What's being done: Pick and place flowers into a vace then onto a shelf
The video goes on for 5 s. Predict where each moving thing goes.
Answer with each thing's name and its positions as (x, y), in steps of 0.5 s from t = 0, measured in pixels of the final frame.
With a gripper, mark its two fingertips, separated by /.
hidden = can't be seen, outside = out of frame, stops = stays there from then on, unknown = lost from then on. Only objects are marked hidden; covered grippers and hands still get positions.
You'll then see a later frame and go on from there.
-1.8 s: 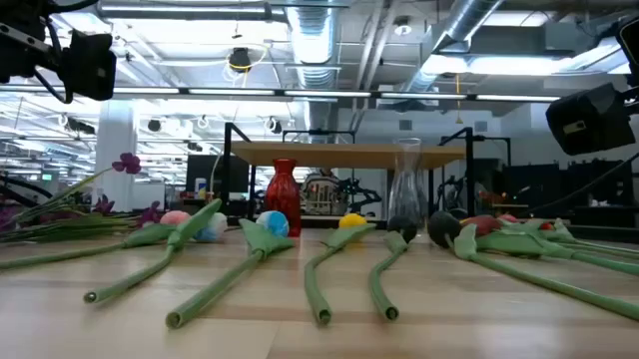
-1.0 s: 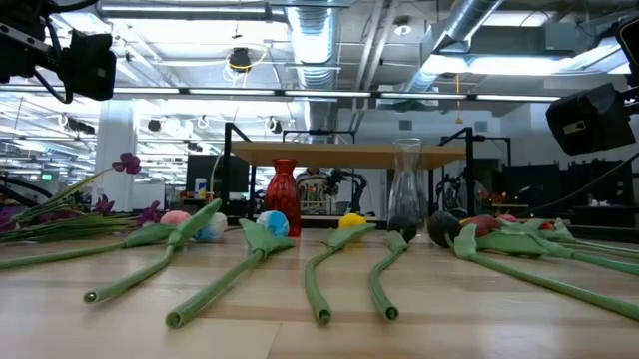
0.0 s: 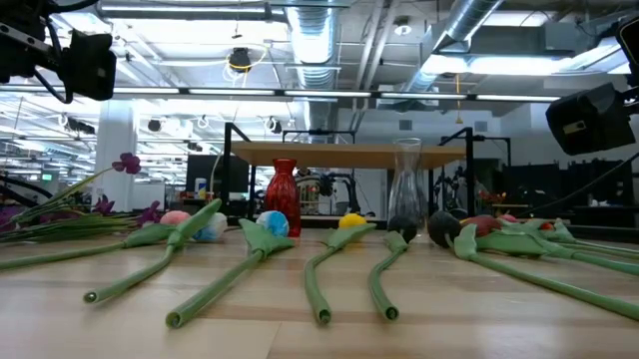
robot's right gripper: outside/(606, 117) outside/(606, 117) outside/(606, 117) outside/(606, 117) outside/(606, 117) outside/(606, 117) outside/(606, 117) outside/(606, 117) outside/(606, 117) outside/(606, 117) outside

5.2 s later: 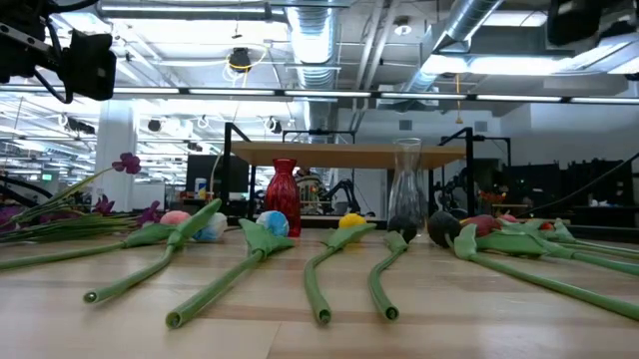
robot's right gripper: outside outside outside outside/(480, 24) (492, 46)/(493, 72) (493, 98)/(497, 118) (520, 144)/(526, 167) (507, 187)/(523, 206) (496, 216)/(519, 232) (484, 234)/(512, 250) (486, 235)/(514, 251)

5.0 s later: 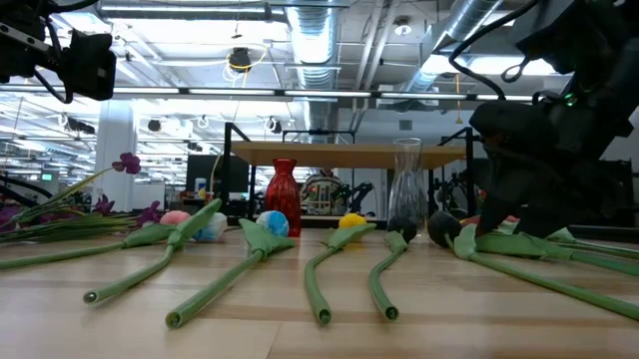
dark red tulip: (539, 245) (541, 245) (543, 244) (545, 243) (548, 213) (518, 156) (451, 92) (428, 53) (433, 31) (445, 22) (448, 25)
robot's right gripper: (486, 235)/(514, 251) (497, 243)/(511, 250) (501, 245)/(504, 246) (500, 239)/(500, 239) (500, 208)/(501, 208) (464, 145)/(465, 145) (382, 48)/(383, 49) outside outside outside outside

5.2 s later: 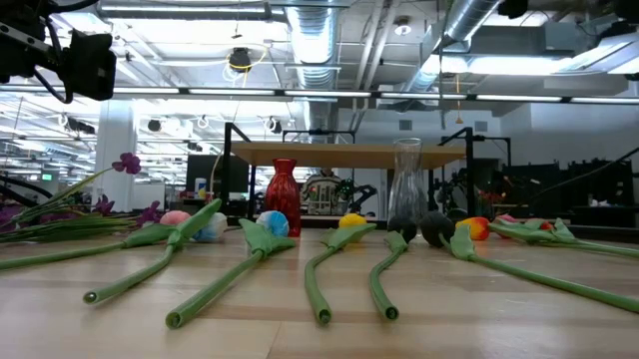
dark red tulip: (446, 27) (426, 30) (418, 45) (411, 60) (404, 74) (398, 89) (400, 111) (405, 130) stops
robot's right gripper: outside outside outside outside (408, 29)/(414, 38) (406, 51)/(415, 63) (407, 64)/(417, 75) (419, 92)/(426, 101) (456, 124)/(460, 137) (502, 166)/(511, 174) (508, 208)/(518, 206)

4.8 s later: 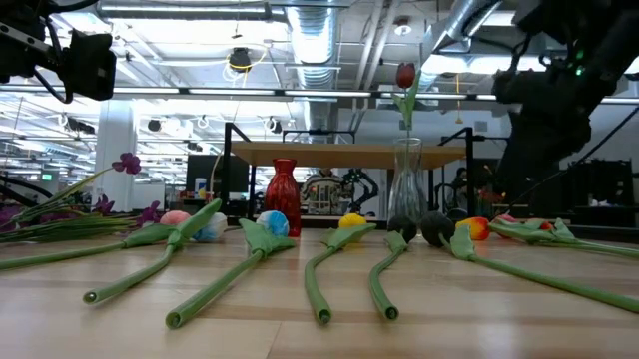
orange-yellow tulip: (544, 238) (544, 238) (544, 238) (544, 238) (544, 238) (544, 238) (544, 238) (544, 238) (544, 238) (544, 237) (542, 226)
robot's right gripper: (501, 178)/(511, 183) (518, 231)/(525, 224) (500, 222)/(509, 215) (496, 223)/(505, 215) (488, 223)/(499, 218) (488, 223)/(498, 219) (492, 228)/(499, 224) (500, 246)/(505, 240) (495, 235)/(497, 234) (495, 234)/(496, 234) (500, 231)/(500, 231)

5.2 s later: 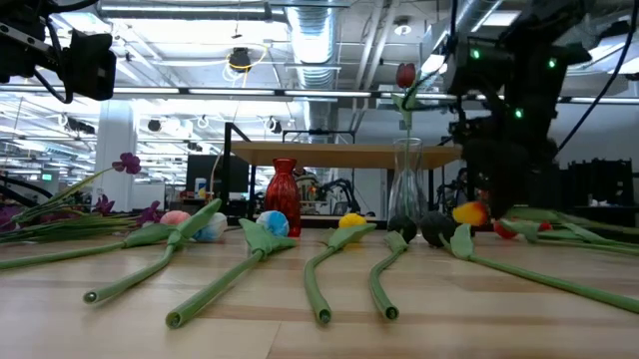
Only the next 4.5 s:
orange-yellow tulip: (541, 217) (499, 168) (457, 119) (427, 79) (417, 54) (407, 28) (409, 47) (411, 62) (409, 71) (406, 85)
robot's right gripper: (496, 214)/(496, 214) (502, 174)/(502, 174) (414, 95)/(414, 96) outside outside outside outside outside outside (400, 10)/(403, 12)

